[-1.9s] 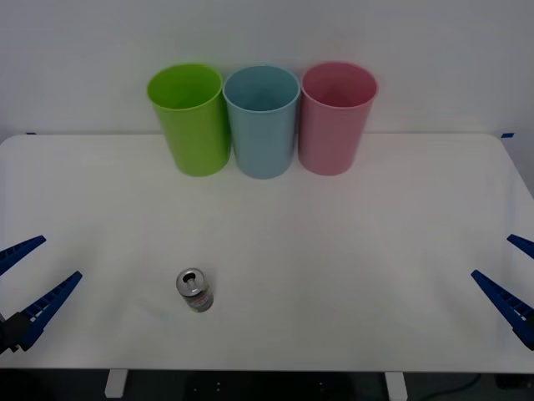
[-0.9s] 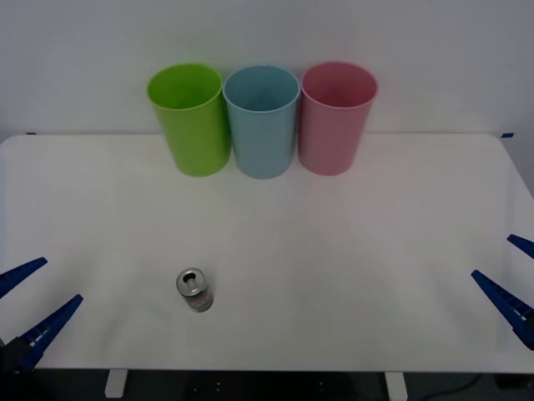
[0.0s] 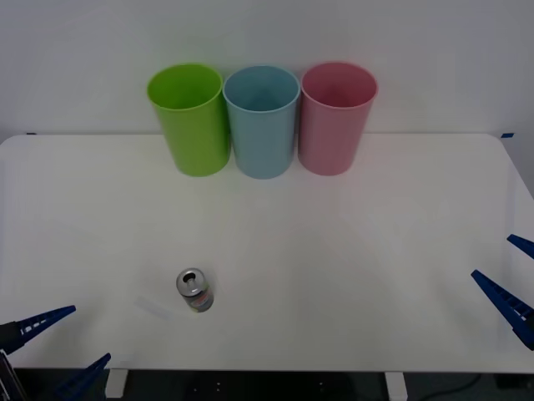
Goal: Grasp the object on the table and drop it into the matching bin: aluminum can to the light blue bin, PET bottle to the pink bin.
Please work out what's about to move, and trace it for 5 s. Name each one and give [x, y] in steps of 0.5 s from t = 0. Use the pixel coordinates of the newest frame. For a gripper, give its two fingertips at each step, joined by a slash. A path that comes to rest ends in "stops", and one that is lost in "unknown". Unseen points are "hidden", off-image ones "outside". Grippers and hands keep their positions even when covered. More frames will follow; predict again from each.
aluminum soda can: [194, 290] [194, 290] [194, 290] [194, 290] [194, 290] [194, 290] [194, 290] [194, 290] [194, 289] [191, 276] [169, 243]
robot's left gripper: [106, 356]/[74, 311] [136, 352]/[104, 310] [161, 336]/[131, 297] [186, 325]/[155, 288] [201, 314]/[169, 278] [215, 303]/[184, 268] [223, 301]/[192, 266] [218, 294]/[198, 271] [210, 282]/[208, 280] [208, 270]/[205, 267] [184, 235]/[181, 233]

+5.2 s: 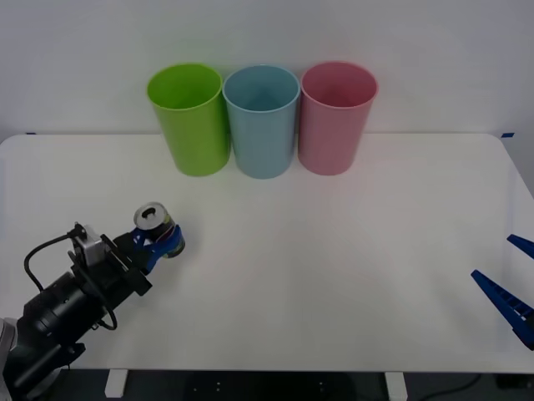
aluminum soda can: [159, 230] [146, 178] [148, 123] [166, 72] [192, 38] [223, 28] [256, 25] hidden hidden hidden hidden
robot's left gripper: [174, 216]/[172, 214] [162, 163]/[159, 161] [162, 108]/[160, 107] [183, 55]/[180, 55] [210, 22]/[207, 23] [239, 18]/[236, 17] [269, 20]/[266, 19] [275, 21]/[271, 20] [291, 23]/[254, 17] [297, 23]/[249, 17] [288, 27]/[241, 23]

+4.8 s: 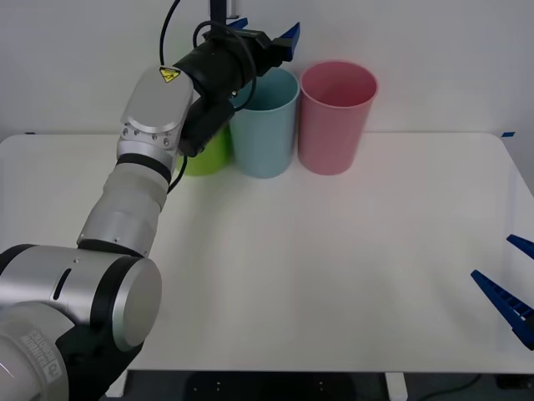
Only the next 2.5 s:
robot's left gripper: [295, 25]/[248, 21] [269, 37]/[225, 32] [231, 69]/[189, 58] [186, 110]/[145, 91] [131, 151]/[89, 130] [87, 198]/[43, 171]

